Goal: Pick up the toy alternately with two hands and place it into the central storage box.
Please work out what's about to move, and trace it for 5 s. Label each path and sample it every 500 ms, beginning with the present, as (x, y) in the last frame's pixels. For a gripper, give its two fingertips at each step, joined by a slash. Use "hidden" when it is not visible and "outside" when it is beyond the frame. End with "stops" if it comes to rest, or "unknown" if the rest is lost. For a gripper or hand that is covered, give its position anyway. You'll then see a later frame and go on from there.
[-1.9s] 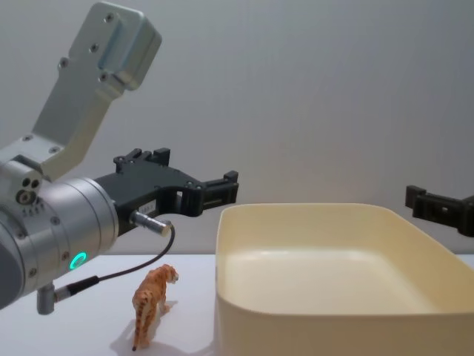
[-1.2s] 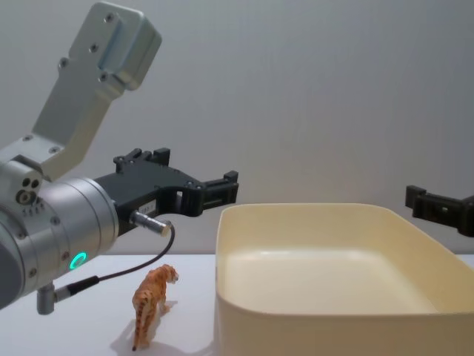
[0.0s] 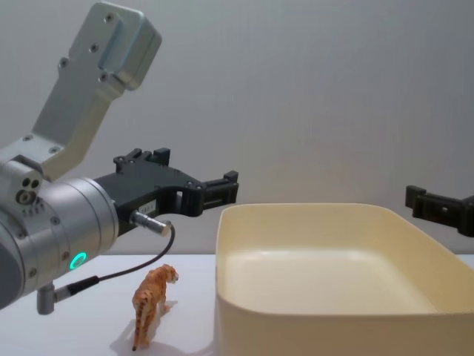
robot's right gripper: (408, 191)/(473, 179) (409, 189)/outside (443, 191)/outside outside outside outside outside outside outside outside outside

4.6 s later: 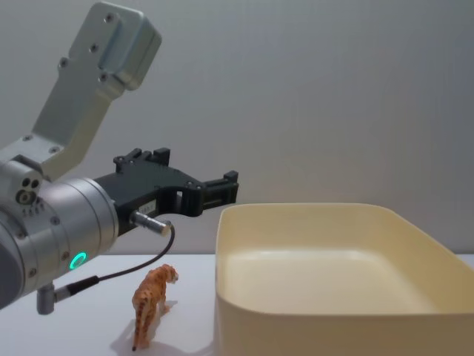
robot's right gripper: outside outside (408, 187)/(424, 186) (358, 189)/(398, 187) (416, 164)/outside outside outside outside outside (471, 286)/outside outside

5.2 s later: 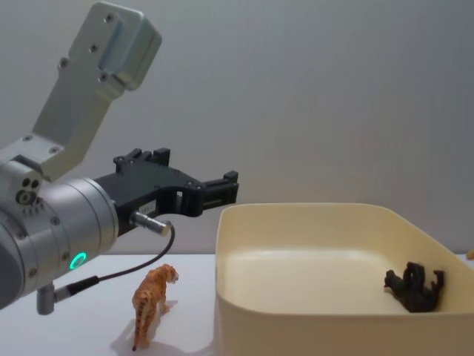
yellow toy lioness: (473, 255) hidden (439, 177) (369, 246) (321, 293) stops
robot's left gripper: (162, 159)/(226, 181) (162, 159)/(226, 181) (162, 159)/(226, 181) (162, 159)/(226, 181) (162, 159)/(226, 181) (162, 159)/(226, 181) (162, 159)/(225, 181) (121, 168)/(188, 188) (71, 224)/(143, 243) (76, 265)/(145, 286) (100, 272)/(165, 291)
robot's right gripper: outside outside (453, 172)/outside (362, 178)/(389, 176) (321, 180)/(370, 177) (392, 162)/(449, 163) (469, 148)/outside outside outside stops

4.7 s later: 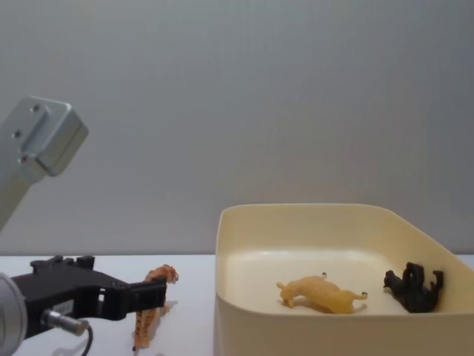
orange striped toy tiger: (152, 300) (152, 300) (152, 300) (151, 299) (154, 270) (159, 226) (177, 166) (224, 115) (266, 109) (282, 125) (290, 166)
robot's left gripper: (85, 267)/(152, 286) (105, 276)/(168, 295) (112, 281)/(171, 296) (128, 285)/(161, 293) (136, 286)/(153, 290) (141, 247)/(157, 251) (159, 150)/(174, 153) (214, 98)/(229, 102) (255, 98)/(268, 102) (274, 108)/(286, 111) (285, 115)/(296, 118)

